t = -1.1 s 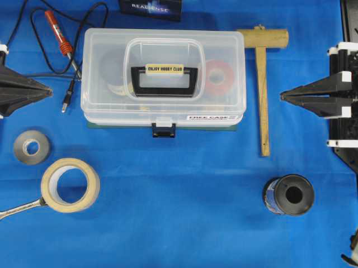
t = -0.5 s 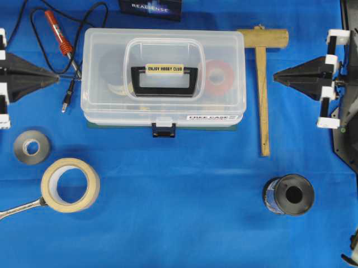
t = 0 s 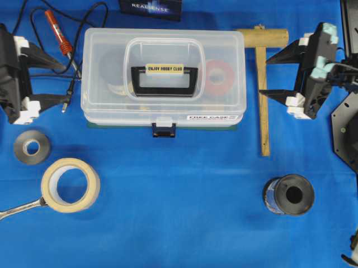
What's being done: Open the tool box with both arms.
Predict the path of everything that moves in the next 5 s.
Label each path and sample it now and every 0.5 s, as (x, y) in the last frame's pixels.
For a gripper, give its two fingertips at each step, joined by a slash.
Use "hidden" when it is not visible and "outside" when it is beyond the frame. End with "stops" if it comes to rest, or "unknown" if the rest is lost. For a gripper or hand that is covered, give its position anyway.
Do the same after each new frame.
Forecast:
clear plastic tool box lid: (163, 74) (163, 74) (163, 74) (164, 71) (164, 62) (165, 48) (166, 32) (167, 17) stops
robot's left gripper: (63, 63)/(71, 101) (79, 58)/(88, 96) (79, 58)/(88, 95) (78, 55)/(88, 93) (71, 37)/(84, 76) (67, 16)/(83, 54) outside/(86, 27) outside/(90, 7) outside outside outside
robot's right gripper: (260, 93)/(271, 58) (245, 93)/(255, 57) (240, 95)/(249, 59) (241, 92)/(250, 55) (245, 74)/(257, 37) (248, 56)/(263, 19) (249, 35)/outside (250, 10)/outside outside outside outside

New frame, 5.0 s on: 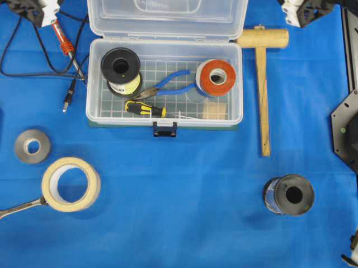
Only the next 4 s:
robot's left gripper: outside outside (71, 29)/(83, 71) (69, 68)/(72, 112) (45, 85)/(44, 128) (44, 89)/(42, 132) stops
robot's right gripper: outside outside (243, 80)/(254, 42) (254, 114)/(258, 74) (281, 123)/(283, 84) stops

